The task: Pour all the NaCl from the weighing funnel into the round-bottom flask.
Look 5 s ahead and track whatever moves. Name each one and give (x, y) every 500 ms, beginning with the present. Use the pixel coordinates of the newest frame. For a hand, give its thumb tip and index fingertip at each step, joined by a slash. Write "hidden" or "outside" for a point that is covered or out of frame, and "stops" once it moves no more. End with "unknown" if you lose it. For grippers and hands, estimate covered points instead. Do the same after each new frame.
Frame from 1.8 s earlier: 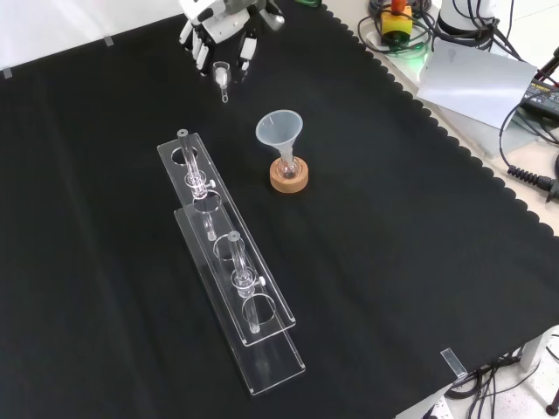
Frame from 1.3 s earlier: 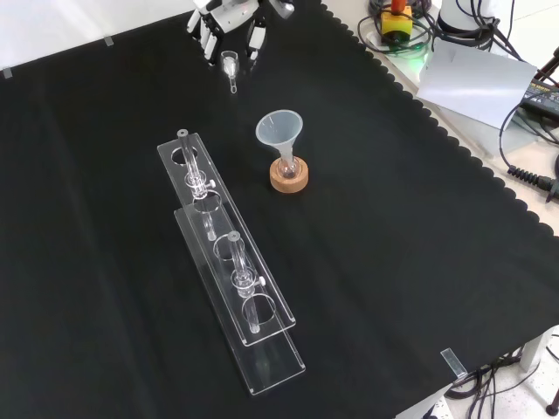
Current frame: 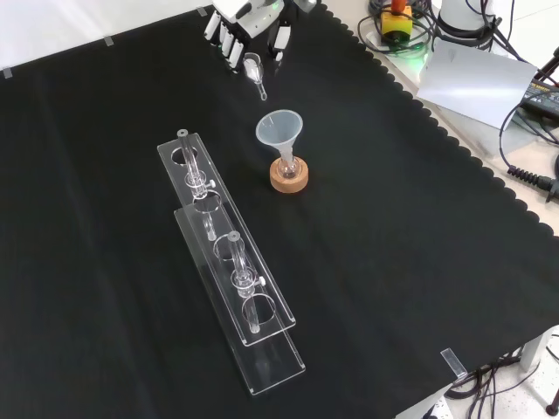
glass weighing funnel: (255, 73) (259, 78) (264, 82) (266, 85) (267, 87) (268, 88) (269, 89) (271, 92) (272, 94) (275, 96) (279, 101)
white five-fingered robot hand: (277, 67)/(237, 72) (281, 71)/(241, 78) (284, 75)/(245, 84) (286, 77)/(248, 88) (287, 77)/(249, 90) (287, 78)/(251, 92) (288, 79)/(253, 94) (289, 81)/(255, 97) (289, 83)/(256, 100) (290, 86)/(257, 103) (292, 91)/(261, 108)

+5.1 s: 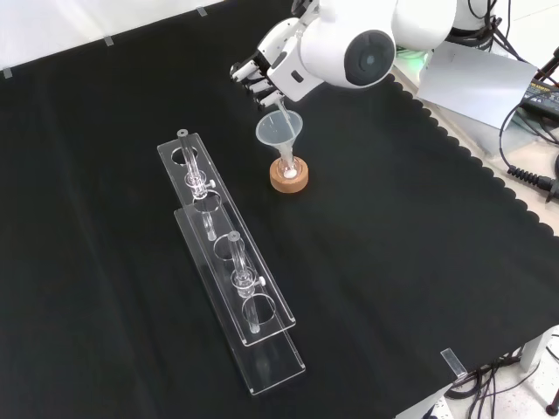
glass weighing funnel: (279, 102) (283, 107) (283, 106) (283, 105) (283, 105) (284, 106) (283, 106) (283, 106) (282, 104) (274, 95) (264, 80)
white five-fingered robot hand: (293, 93)/(262, 109) (293, 98)/(266, 115) (293, 97)/(266, 116) (293, 97)/(266, 116) (293, 96)/(267, 116) (292, 97)/(267, 116) (292, 97)/(265, 115) (291, 97)/(265, 115) (290, 95)/(263, 112) (286, 85)/(257, 101) (280, 68)/(246, 82)

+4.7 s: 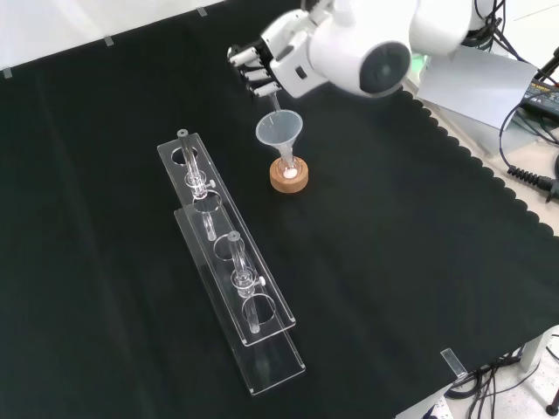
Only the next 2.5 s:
glass weighing funnel: (272, 92) (260, 71) (252, 61) (251, 63) (250, 66) (249, 68)
white five-fingered robot hand: (285, 81)/(254, 97) (277, 60)/(241, 72) (272, 49)/(232, 58) (271, 53)/(231, 62) (270, 58)/(230, 67) (270, 60)/(229, 69)

